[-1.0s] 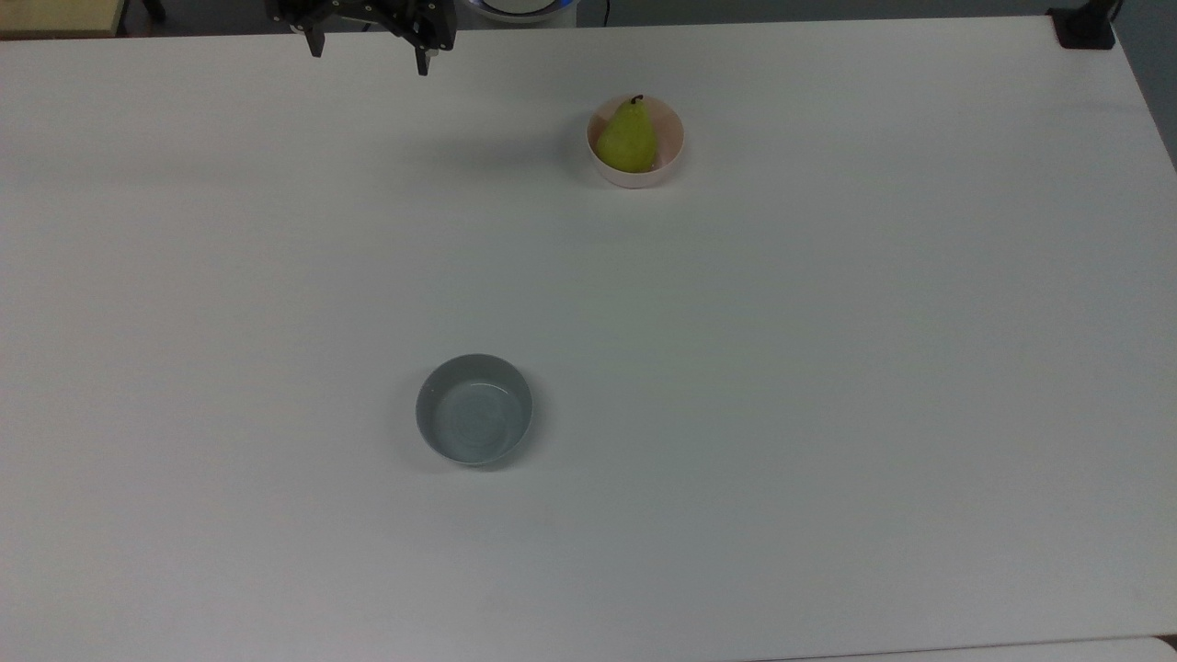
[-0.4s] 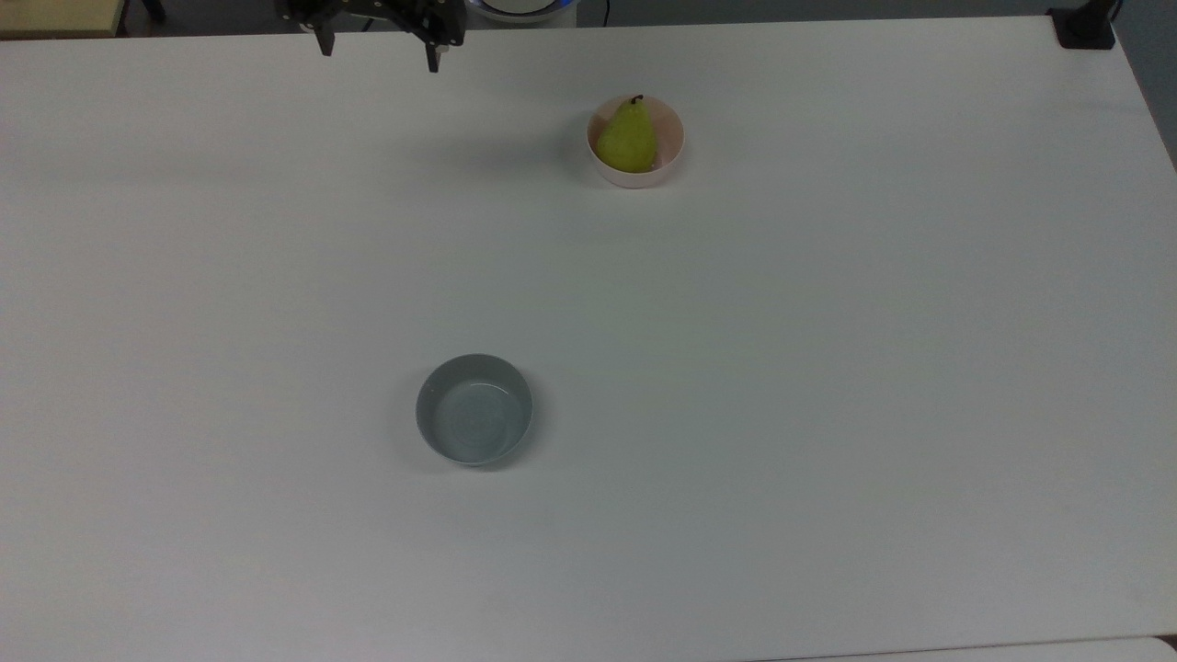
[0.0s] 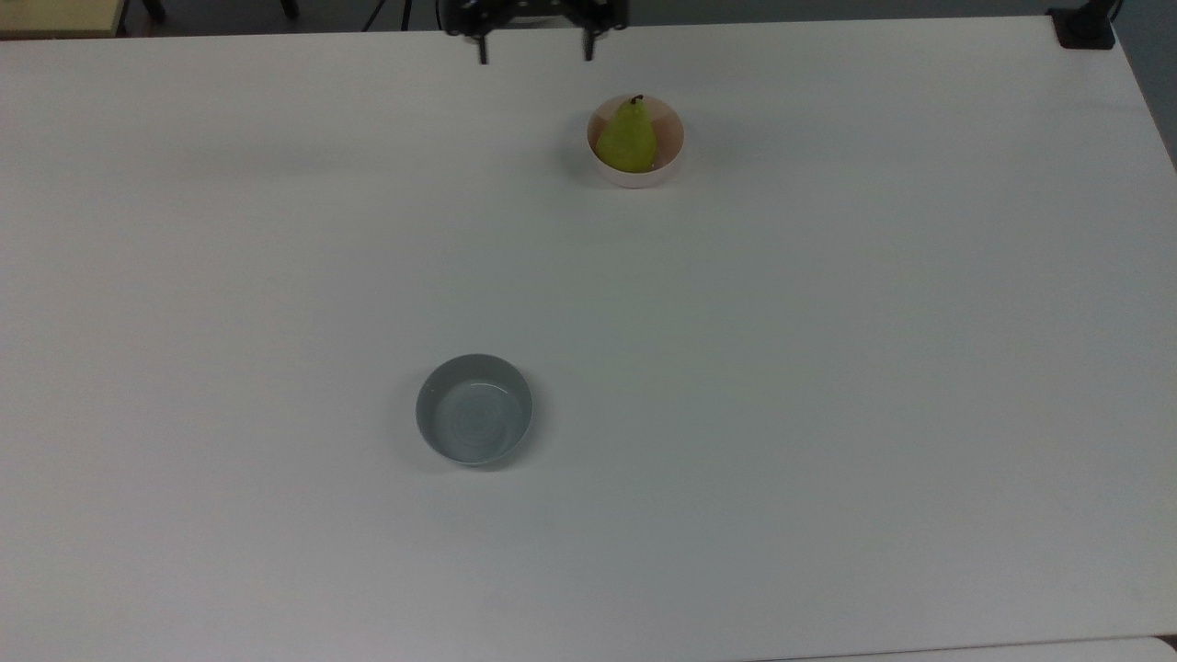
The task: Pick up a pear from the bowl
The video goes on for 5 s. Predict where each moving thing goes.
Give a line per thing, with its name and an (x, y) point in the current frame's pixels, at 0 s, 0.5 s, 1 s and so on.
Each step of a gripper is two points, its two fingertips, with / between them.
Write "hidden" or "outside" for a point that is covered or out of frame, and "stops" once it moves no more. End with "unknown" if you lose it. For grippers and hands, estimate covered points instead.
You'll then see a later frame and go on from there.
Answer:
green pear: (627, 136) (627, 136) (627, 136) (627, 136) (631, 133) (630, 111) (605, 59) (466, 69) (451, 128) (457, 181) (456, 199)
gripper: (489, 59)/(583, 56) (589, 51)/(678, 35) (621, 80)/(697, 60) (609, 126)/(676, 107) (616, 146)/(666, 131) (615, 123)/(667, 110) (587, 61)/(644, 47) (440, 74)/(504, 65) (422, 135)/(484, 128) (431, 186)/(489, 180) (428, 200)/(487, 195)

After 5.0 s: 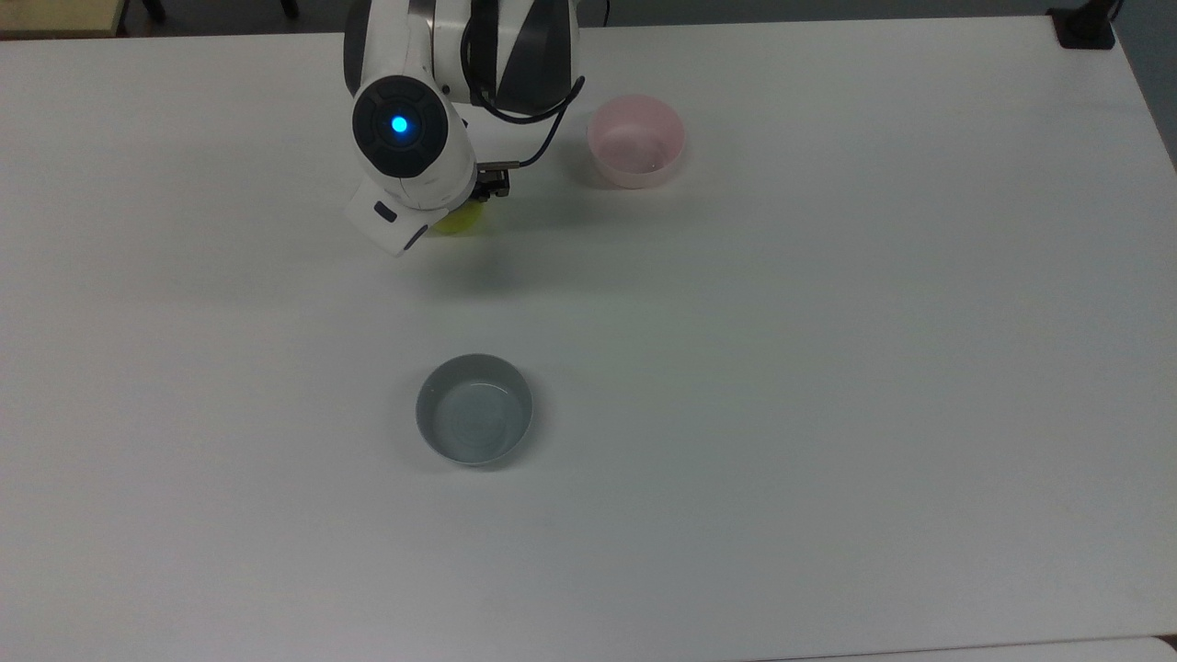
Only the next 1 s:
gripper: (428, 200)/(486, 195) (418, 201)/(492, 195) (385, 130)/(472, 129)

